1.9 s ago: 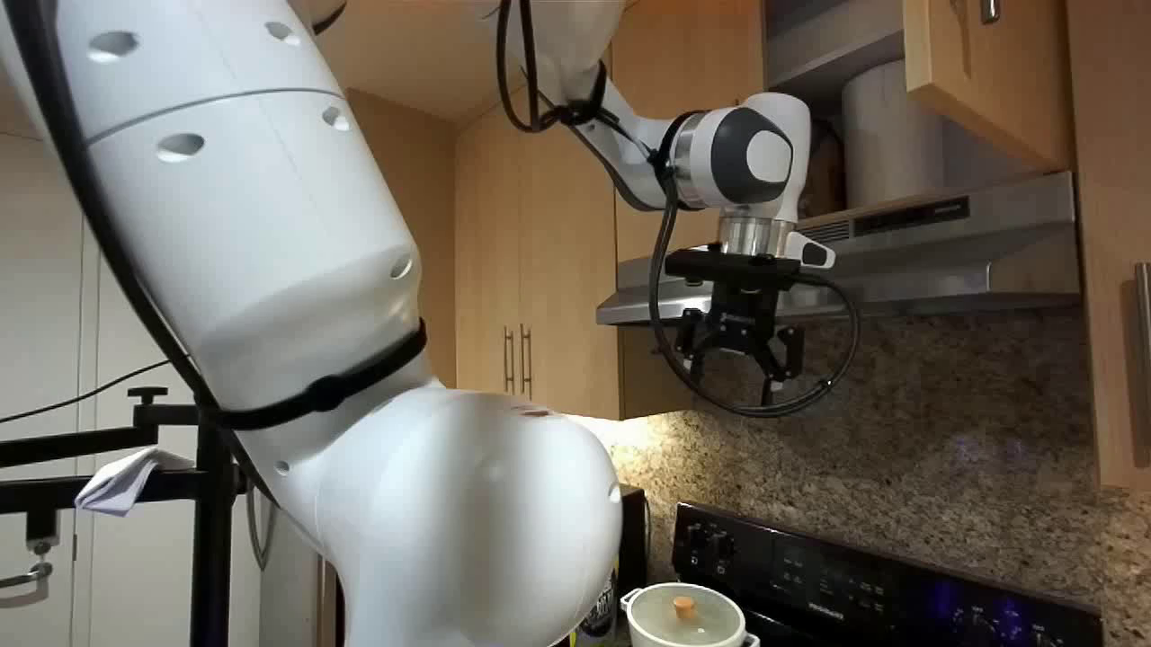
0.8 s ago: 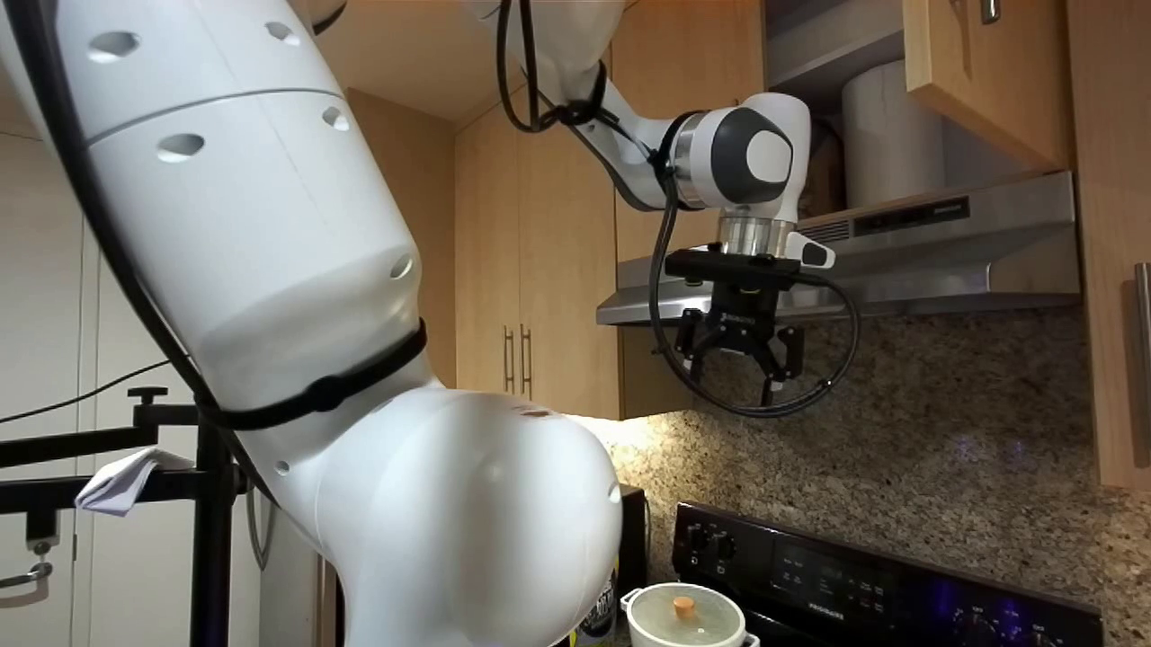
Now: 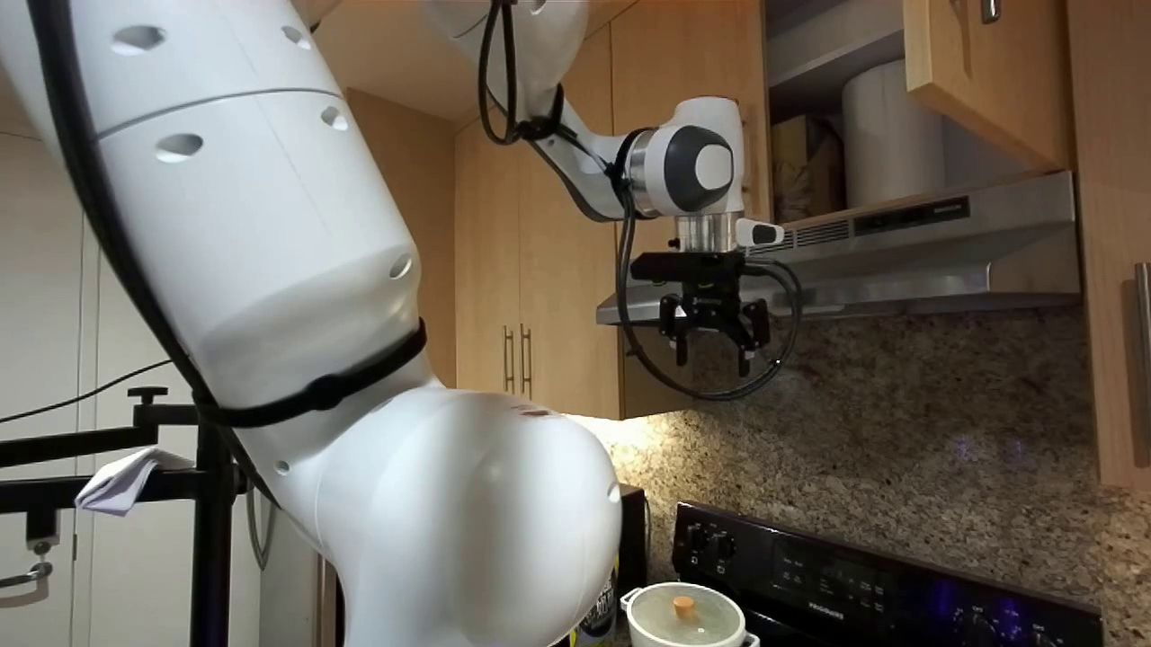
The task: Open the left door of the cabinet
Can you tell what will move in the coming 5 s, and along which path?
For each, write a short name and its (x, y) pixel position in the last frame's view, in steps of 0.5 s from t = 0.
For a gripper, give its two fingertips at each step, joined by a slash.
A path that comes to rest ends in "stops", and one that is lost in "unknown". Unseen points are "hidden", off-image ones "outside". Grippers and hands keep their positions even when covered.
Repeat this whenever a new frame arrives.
gripper: (742, 375)/(686, 366) (726, 342)/(675, 343) (724, 287)/(675, 293) (735, 226)/(684, 239) (738, 208)/(687, 223) (737, 206)/(687, 222) (728, 181)/(681, 197) (728, 156)/(682, 172) (744, 146)/(696, 160) (750, 162)/(704, 169) (746, 172)/(702, 177)

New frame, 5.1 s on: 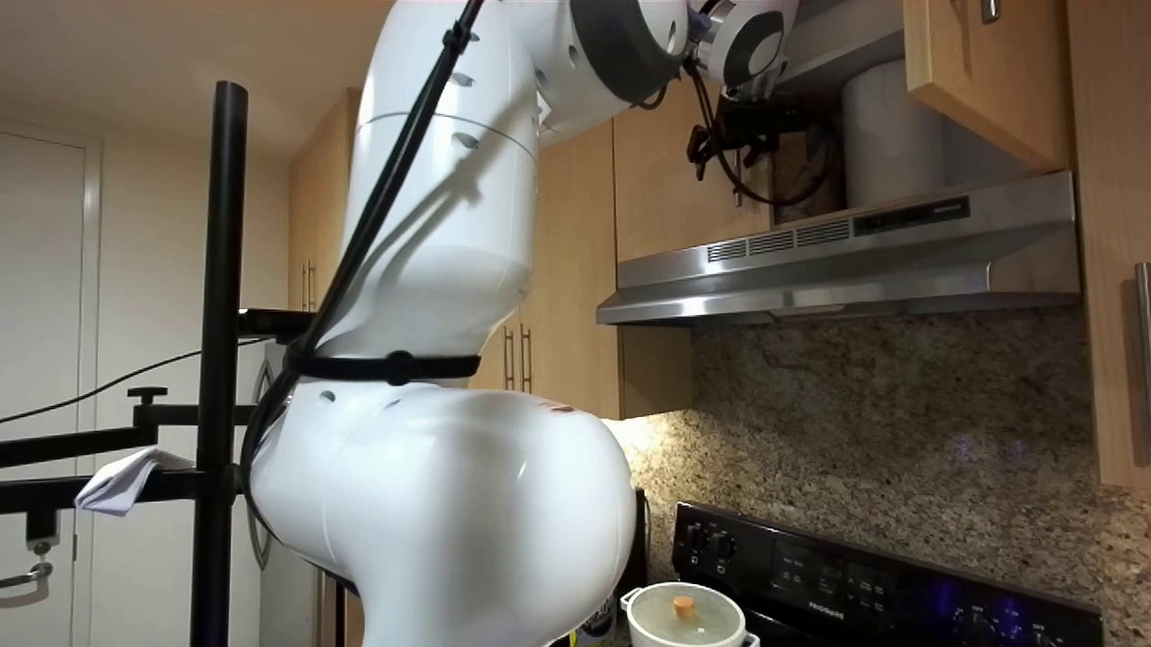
wooden cabinet door with metal handle: (689, 111) (688, 111) (688, 111) (686, 111) (683, 111) (681, 110) (676, 108) (667, 105) (656, 103) (645, 100) (637, 99)
gripper: (746, 174)/(702, 179) (745, 176)/(701, 181) (744, 176)/(701, 182) (742, 176)/(699, 184) (730, 176)/(687, 190) (723, 173)/(679, 191) (712, 172)/(667, 189) (693, 166)/(647, 182) (672, 161)/(625, 177) (649, 159)/(603, 176) (636, 160)/(590, 178)

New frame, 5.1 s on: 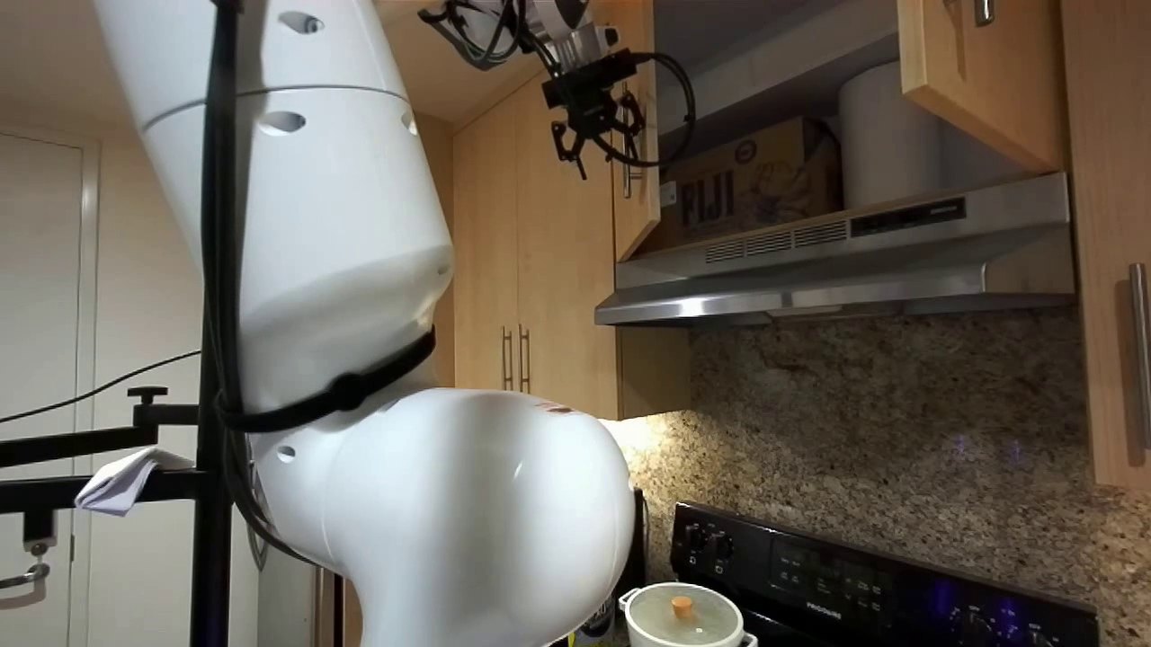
wooden cabinet door with metal handle: (635, 99) (621, 97) (608, 97) (604, 97) (602, 97) (599, 98) (591, 100) (585, 101) stops
gripper: (633, 160)/(588, 178) (610, 161)/(567, 182) (592, 162)/(552, 186) (585, 162)/(547, 188) (582, 163)/(544, 189) (576, 164)/(540, 191) (564, 165)/(531, 196) (556, 167)/(526, 199) stops

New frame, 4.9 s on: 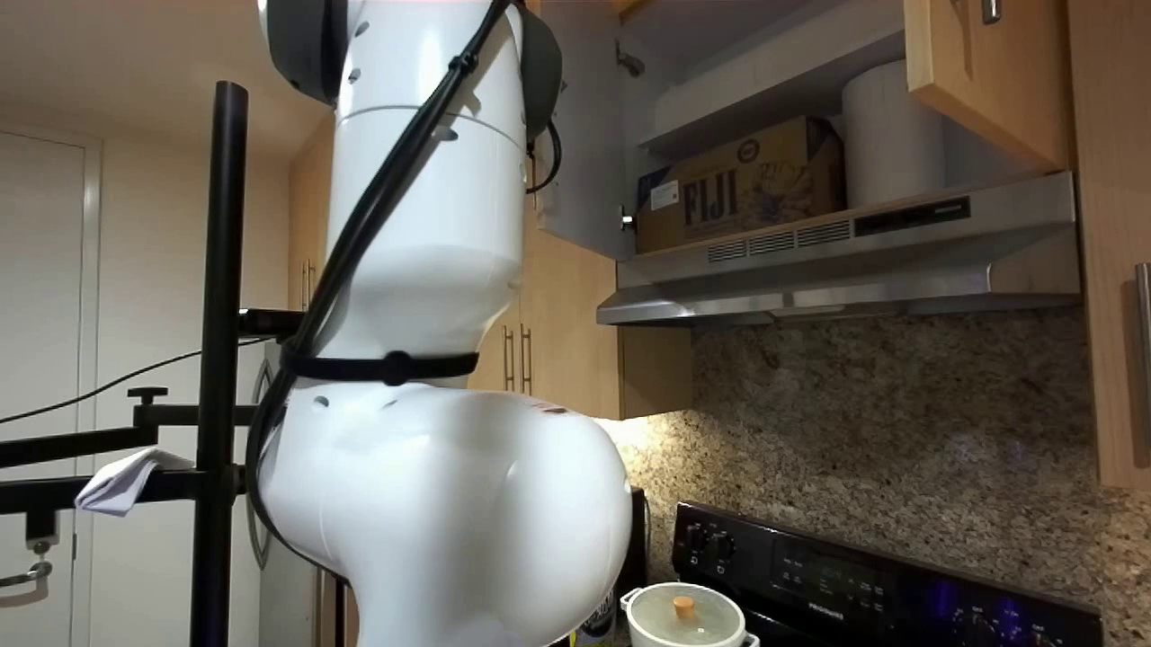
gripper: (547, 167)/(520, 199) (546, 162)/(519, 192) (548, 131)/(519, 159) (543, 102)/(515, 131) (501, 74)/(473, 105) (503, 30)/(477, 66) (552, 15)/(523, 49) (618, 48)/(581, 77) (623, 80)/(585, 105) (627, 87)/(589, 112) (673, 117)/(633, 140)

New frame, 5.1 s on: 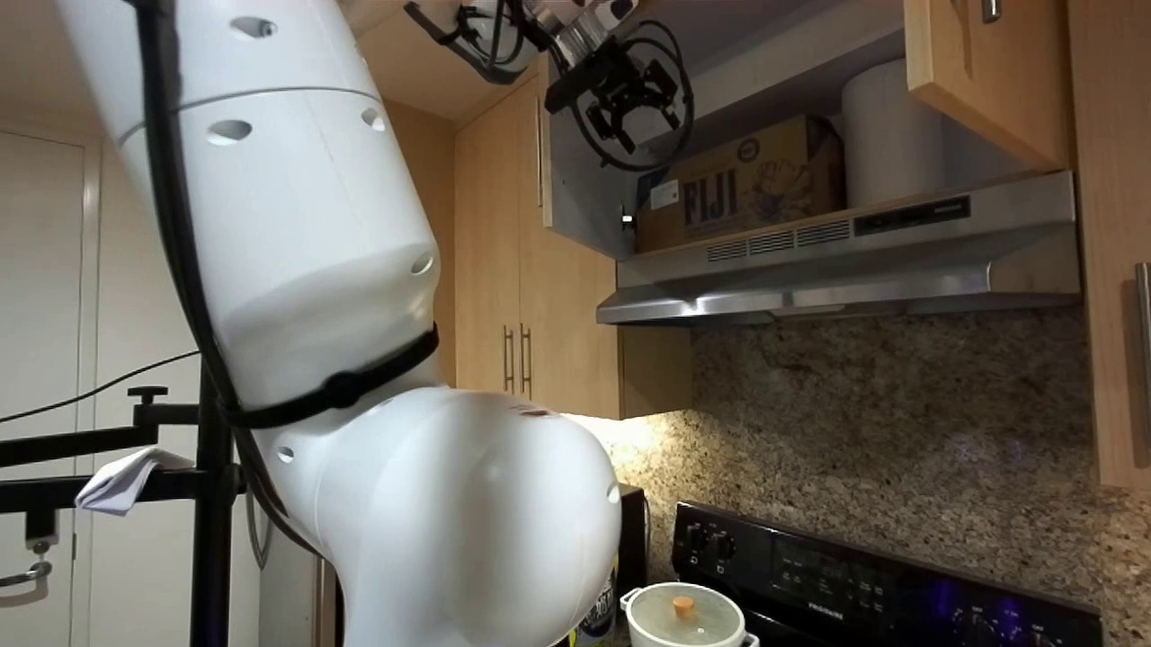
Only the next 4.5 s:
wooden cabinet door with metal handle: (583, 102) (576, 105) (569, 107) (563, 110) stops
gripper: (676, 127)/(636, 150) (652, 156)/(613, 176) (621, 172)/(583, 192) (602, 189)/(565, 209) (599, 207)/(562, 228) (613, 195)/(575, 215) (627, 204)/(586, 219) (615, 224)/(572, 237) (637, 237)/(585, 246) (642, 239)/(589, 247)

